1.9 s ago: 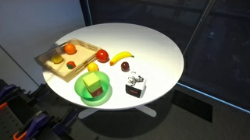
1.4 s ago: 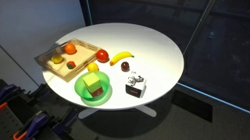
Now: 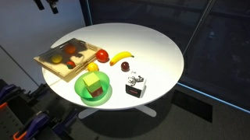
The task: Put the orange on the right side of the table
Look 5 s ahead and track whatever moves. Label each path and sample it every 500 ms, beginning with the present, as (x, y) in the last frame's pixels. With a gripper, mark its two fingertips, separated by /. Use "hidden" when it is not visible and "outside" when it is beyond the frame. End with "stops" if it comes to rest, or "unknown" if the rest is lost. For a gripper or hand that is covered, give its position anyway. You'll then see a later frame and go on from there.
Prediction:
gripper: (56, 14)/(43, 11) (66, 21)/(55, 19) (66, 22)/(56, 21) (67, 26)/(56, 24) (69, 33)/(58, 31) (71, 38)/(60, 36) (70, 43)/(59, 40) (73, 44)/(62, 42) (75, 45)/(64, 42) (75, 47)/(65, 44) (75, 47)/(64, 45)

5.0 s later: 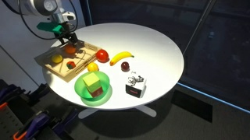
orange: (70, 49) (70, 49) (71, 49) (72, 49) (73, 49) (72, 45) (72, 39) (78, 37) (86, 41) (93, 45) (100, 54)
gripper: (75, 47)/(64, 45) (75, 48)/(65, 46) (76, 48)/(65, 46) (77, 49)/(67, 47) (76, 50)/(68, 48) (75, 46)/(66, 44) (75, 37)/(67, 35) (80, 37)/(75, 34) (86, 43)/(83, 38) (93, 46)/(91, 40) (102, 54)/(99, 46)

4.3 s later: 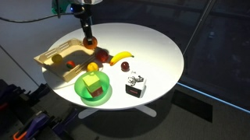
orange: (90, 43) (97, 51) (105, 59) (111, 67) (113, 72) (115, 75) stops
gripper: (90, 45)/(88, 39) (99, 50)/(97, 43) (108, 61)/(104, 54) (112, 69)/(108, 61) (114, 75)/(110, 67) (115, 77)/(111, 69) (116, 78)/(111, 67) (114, 75)/(109, 65) (109, 63)/(103, 55) (101, 53)/(95, 46) (90, 43)/(83, 37)

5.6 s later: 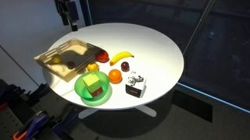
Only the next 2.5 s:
gripper: (75, 32)/(67, 26) (66, 22)/(57, 17) (58, 12)/(49, 8) (48, 4)/(39, 1) outside outside

